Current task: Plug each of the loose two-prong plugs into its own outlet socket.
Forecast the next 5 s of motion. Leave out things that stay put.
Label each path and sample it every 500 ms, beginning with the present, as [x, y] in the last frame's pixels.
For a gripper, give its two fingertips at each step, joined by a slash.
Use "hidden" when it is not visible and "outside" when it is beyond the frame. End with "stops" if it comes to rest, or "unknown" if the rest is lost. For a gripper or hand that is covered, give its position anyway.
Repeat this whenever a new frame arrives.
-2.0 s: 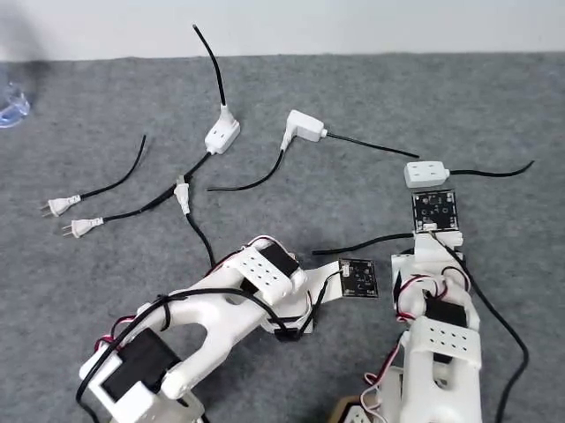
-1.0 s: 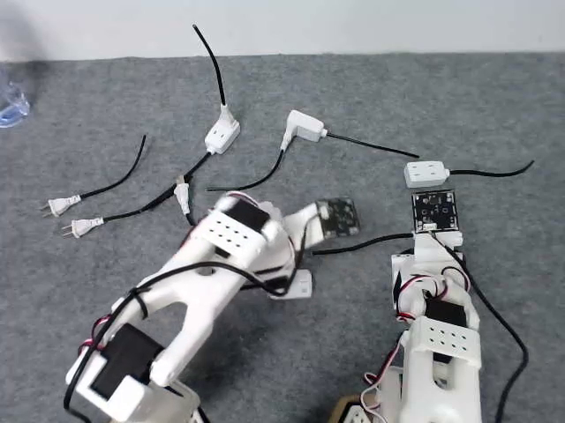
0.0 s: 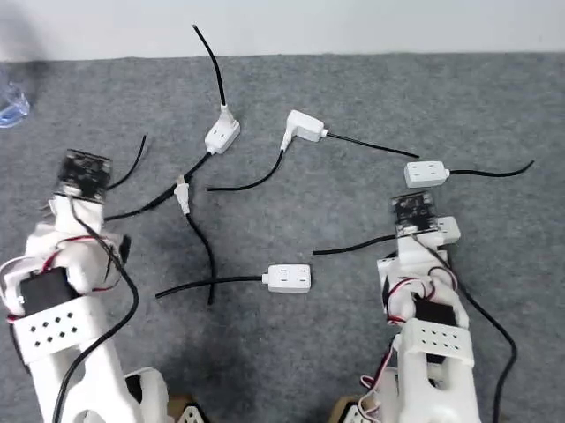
white two-prong plug: [182, 195] [182, 195] [180, 195] hidden hidden hidden hidden hidden hidden hidden [226, 202]
left gripper: [127, 237]/[91, 231] [178, 207]/[146, 206] [192, 198]/[170, 198] [180, 200]/[166, 197] [166, 201]/[155, 194] [210, 226]/[202, 217] [257, 251]/[251, 240] [258, 244]/[250, 234] [264, 223]/[254, 216] [259, 202]/[245, 198] [237, 209]/[218, 208]
right gripper: [434, 248]/[395, 252] [434, 248]/[393, 253] [434, 249]/[393, 253] [434, 249]/[393, 253] [434, 249]/[393, 253] [440, 249]/[399, 253] [444, 249]/[403, 254] [438, 248]/[398, 253] [433, 241]/[393, 246] [408, 222]/[368, 232] [322, 211]/[290, 236]

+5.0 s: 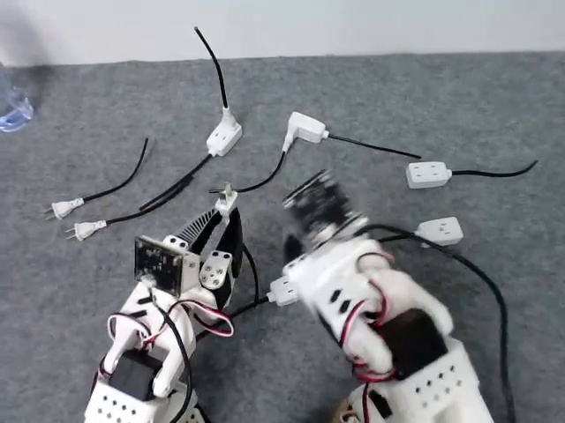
white two-prong plug: [226, 202] [254, 215] [262, 216] hidden hidden hidden hidden [253, 237] [261, 241] [269, 246] [269, 247]
left gripper: [237, 209]/[218, 208] [260, 226]/[246, 220] [267, 228]/[252, 221] [279, 244]/[265, 234] [279, 247]/[265, 237] [279, 248]/[265, 238] [270, 244]/[255, 234] [261, 240]/[245, 230] [269, 245]/[252, 235] [277, 251]/[260, 240] [278, 251]/[261, 241]
right gripper: [322, 211]/[290, 236] [251, 210]/[232, 264] [282, 177]/[251, 231] [294, 165]/[263, 212] [285, 168]/[255, 217] [282, 168]/[252, 218] [296, 170]/[261, 217] [311, 172]/[270, 216] [305, 163]/[267, 210] [300, 154]/[265, 204] [302, 160]/[266, 207]

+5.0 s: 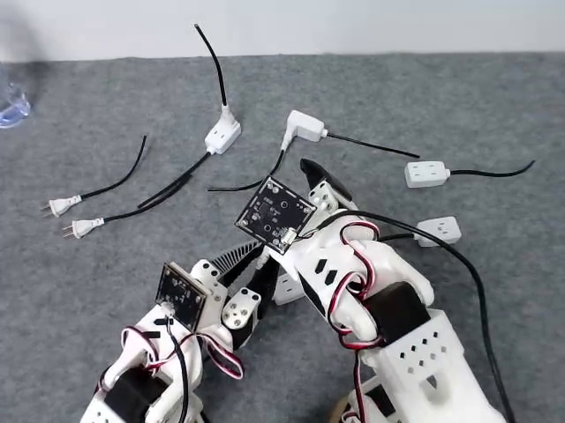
white two-prong plug: [269, 247] [258, 240] [260, 238] [259, 238] [241, 244] hidden hidden hidden [249, 263] [227, 264] [175, 246]
left gripper: [278, 251]/[261, 241] [265, 244]/[248, 234] [266, 243]/[251, 234] [264, 242]/[251, 236] [245, 243]/[232, 236] [239, 228]/[227, 222] [258, 237]/[246, 231] [261, 248]/[247, 241] [257, 259]/[242, 252] [235, 261]/[221, 254] [183, 245]/[168, 239]
right gripper: [302, 160]/[266, 207] [304, 174]/[269, 218] [341, 179]/[301, 222] [381, 193]/[334, 231] [404, 228]/[354, 250] [397, 228]/[351, 256] [397, 228]/[351, 256] [396, 225]/[349, 259] [393, 226]/[347, 263] [380, 228]/[341, 272] [343, 243]/[319, 290]

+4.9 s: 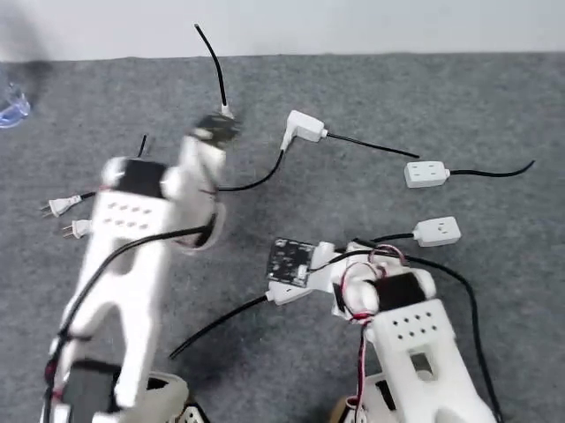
white two-prong plug: [188, 243] [124, 259] [94, 272] hidden hidden [93, 283] [115, 274] [160, 261] [210, 247] [255, 234] [284, 241]
white outlet socket: [290, 286] [290, 286] [290, 286] [283, 278] [262, 265] [262, 256] [267, 254] [269, 254] [271, 254] [275, 254] [283, 254]
left gripper: [196, 241]/[181, 235] [132, 257]/[116, 251] [101, 270]/[85, 265] [93, 279]/[77, 274] [93, 281]/[77, 276] [99, 280]/[83, 275] [123, 272]/[107, 266] [168, 261]/[153, 253] [217, 248]/[204, 239] [264, 236]/[251, 226] [293, 243]/[280, 233]
right gripper: [352, 241]/[323, 288] [305, 252]/[305, 298] [288, 266]/[298, 301] [282, 263]/[285, 294] [269, 252]/[253, 278] [272, 245]/[249, 270] [276, 238]/[250, 262] [328, 246]/[295, 270] [391, 258]/[352, 282] [440, 268]/[395, 290] [438, 268]/[392, 287]

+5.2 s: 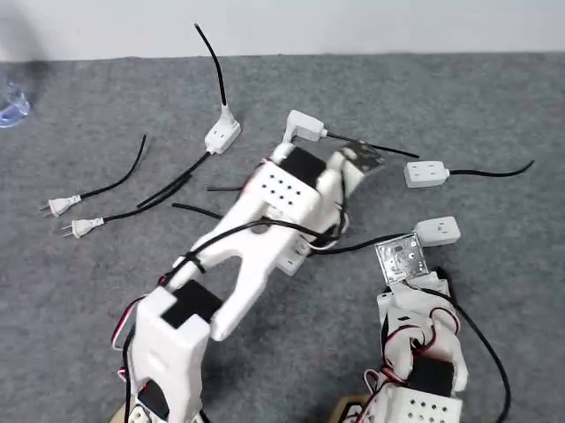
white two-prong plug: [295, 248] [289, 249] [290, 251] [292, 253] [294, 257] stops
left gripper: [303, 249]/[290, 240] [298, 251]/[285, 241] [300, 252]/[286, 243] [301, 254]/[288, 244] [301, 259]/[288, 249] [301, 261]/[289, 250] [310, 265]/[286, 248] [317, 259]/[282, 235] [310, 209]/[274, 182] [204, 213]/[180, 182] [213, 255]/[205, 224]

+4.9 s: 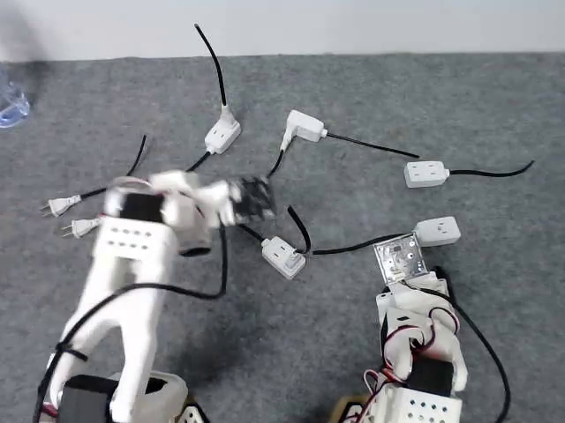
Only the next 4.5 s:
white two-prong plug: [294, 260] [298, 258] [297, 258] [299, 247] [303, 236] [303, 232] [306, 232] [305, 231] [231, 129] [237, 123]
white outlet socket: [283, 257] [284, 256] [282, 256] [287, 251] [289, 241] [288, 240] [290, 240] [288, 241] [221, 139] [230, 137]
left gripper: [201, 252]/[191, 222] [262, 266]/[262, 234] [274, 281]/[282, 242] [265, 255]/[271, 225] [217, 210]/[214, 180] [262, 250]/[264, 212] [284, 259]/[287, 225] [279, 256]/[284, 226] [221, 159]/[203, 135] [230, 153]/[211, 131]

